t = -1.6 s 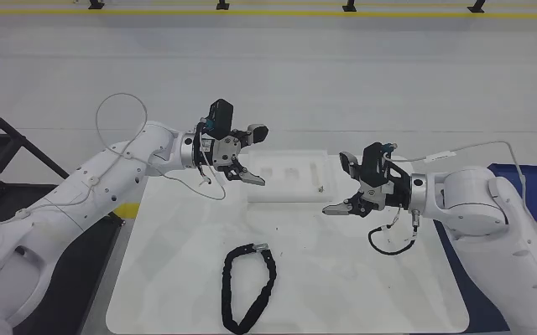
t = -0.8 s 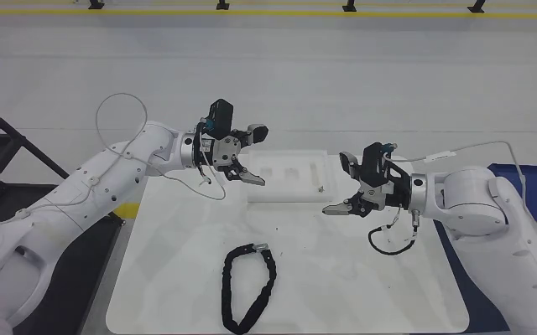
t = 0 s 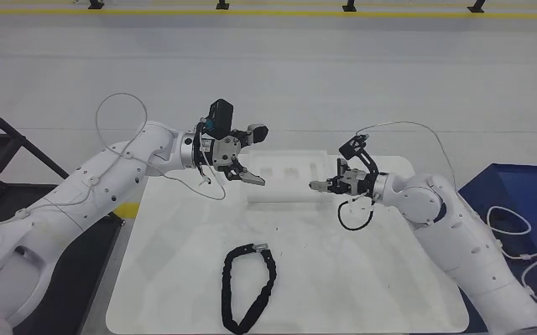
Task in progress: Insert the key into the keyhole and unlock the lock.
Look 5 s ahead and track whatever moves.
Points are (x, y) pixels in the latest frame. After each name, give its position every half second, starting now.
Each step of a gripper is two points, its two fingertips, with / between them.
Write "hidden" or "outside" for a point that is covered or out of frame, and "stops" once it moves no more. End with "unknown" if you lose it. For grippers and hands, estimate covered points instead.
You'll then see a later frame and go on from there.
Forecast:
silver key: (320, 189) (320, 189) (320, 189) (320, 189) (320, 189) (320, 189) (320, 189) (319, 188) (318, 183) stops
robot's right gripper: (309, 187)/(333, 166) (303, 192)/(333, 179) (300, 193)/(333, 183) (300, 192)/(334, 187) (299, 192)/(335, 185) (297, 187)/(334, 185) (311, 189)/(325, 188) (316, 190)/(319, 190) (317, 188)/(318, 188) (317, 181)/(318, 181) (315, 182)/(316, 182)

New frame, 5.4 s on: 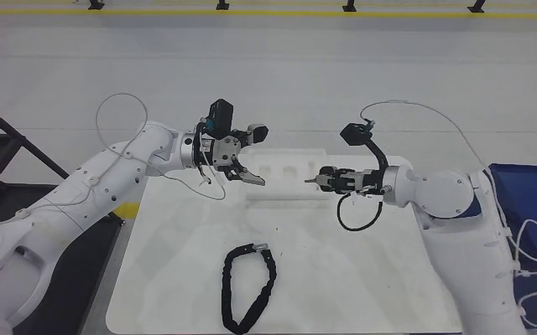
silver key: (313, 181) (317, 179) (321, 178) stops
robot's left gripper: (267, 129)/(264, 185) (267, 129)/(264, 185) (267, 129)/(264, 185) (258, 149)/(258, 200) (255, 200)/(251, 246) (254, 206)/(250, 251) (255, 207)/(251, 252) (258, 220)/(252, 265) (261, 226)/(251, 272) (262, 238)/(256, 263) (262, 245)/(260, 252)
robot's right gripper: (315, 179)/(315, 179) (326, 176)/(326, 176) stops

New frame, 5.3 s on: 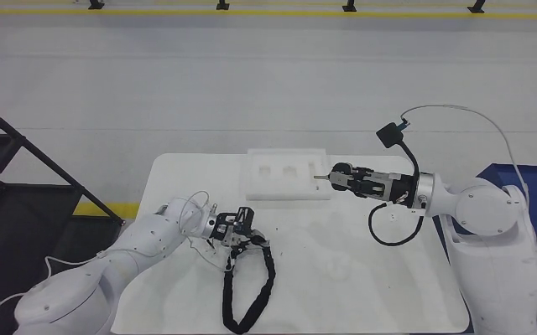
silver key: (324, 177) (320, 186) (316, 196) (314, 200) (314, 201) (314, 202) (311, 202) (310, 200) (308, 203) (307, 207) (307, 209)
black chain lock: (248, 285) (259, 258) (270, 231) (277, 223) (281, 221) (286, 219) (287, 218) (287, 219) (286, 218) (285, 220) (286, 222)
robot's left gripper: (264, 243)/(264, 244) (274, 226)/(274, 228) (280, 209)/(280, 211) (290, 199)/(290, 200) (290, 199)/(290, 200) (298, 197)/(299, 199) (299, 196)/(299, 198) (298, 196)/(299, 198) (297, 195)/(298, 197) (298, 199)/(298, 201) (298, 201)/(298, 203)
robot's right gripper: (327, 176)/(327, 176) (326, 177)/(327, 176) (319, 194)/(320, 193) (316, 200)/(317, 199) (316, 199)/(317, 199) (317, 202)/(318, 202) (314, 199)/(315, 198) (312, 200)/(312, 200) (310, 202)/(311, 202) (309, 211)/(310, 211) (309, 213)/(310, 212)

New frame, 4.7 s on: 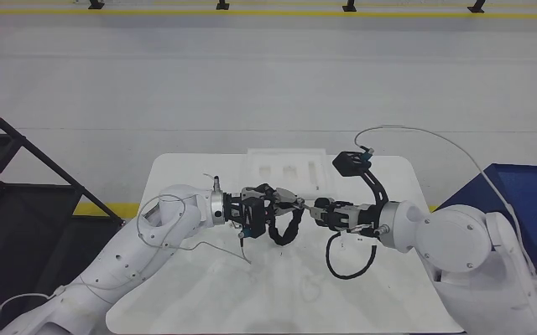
silver key: (307, 208) (307, 210) (307, 210) (305, 209) (305, 205) (306, 199) (307, 195) (308, 195) (310, 198) (311, 200) (312, 204)
robot's right gripper: (309, 211)/(310, 211) (308, 212)/(309, 212) (305, 213)/(306, 213) (304, 211)/(305, 210) (296, 202)/(311, 200) (291, 224)/(326, 189) (299, 243)/(329, 195) (301, 247)/(330, 196) (306, 255)/(320, 190) (298, 260)/(310, 195) (308, 250)/(316, 184)

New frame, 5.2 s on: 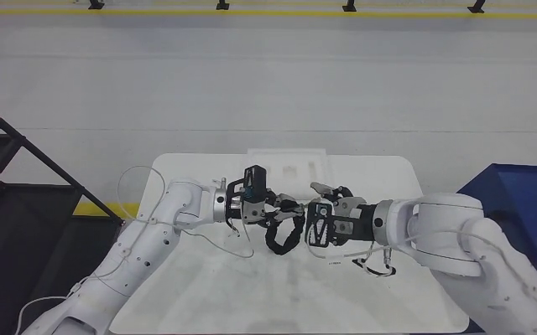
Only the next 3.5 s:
silver key: (312, 205) (313, 208) (311, 210) (309, 220) (307, 244) (309, 261) (310, 265) (311, 268)
black chain lock: (284, 227) (284, 229) (295, 243) (295, 254) (290, 261) (289, 264) stops
robot's left gripper: (298, 208)/(298, 209) (299, 211)/(299, 212) (299, 212)/(300, 214) (294, 215)/(294, 217) (292, 246)/(292, 248) (297, 248)/(295, 271) (290, 173)/(288, 226) (272, 121)/(274, 177)
robot's right gripper: (310, 241)/(315, 184) (310, 213)/(312, 202) (306, 211)/(307, 210) (306, 234)/(324, 184) (315, 236)/(340, 179) (313, 237)/(335, 182) (315, 229)/(331, 177) (316, 196)/(325, 144)

